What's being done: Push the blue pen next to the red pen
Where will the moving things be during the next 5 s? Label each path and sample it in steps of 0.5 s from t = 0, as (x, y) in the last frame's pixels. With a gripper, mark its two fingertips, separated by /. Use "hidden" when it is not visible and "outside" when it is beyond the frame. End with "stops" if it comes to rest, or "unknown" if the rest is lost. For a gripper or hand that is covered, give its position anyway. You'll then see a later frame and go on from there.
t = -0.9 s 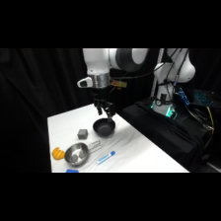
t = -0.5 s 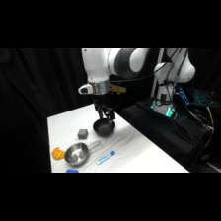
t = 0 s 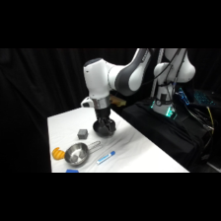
blue and white marker pen: (106, 157) (106, 157) (106, 157) (106, 157) (106, 157) (106, 157) (106, 157) (110, 164) (119, 173) hidden (121, 176)
black two-finger gripper: (103, 128)/(112, 136) (104, 137)/(112, 145) (104, 139)/(111, 147) (105, 140)/(111, 149) (106, 142)/(110, 149) (106, 146)/(108, 149) (106, 154)/(107, 156) (108, 164)/(109, 166) (116, 173)/(117, 175) (119, 176)/(120, 178) (122, 169)/(123, 171)

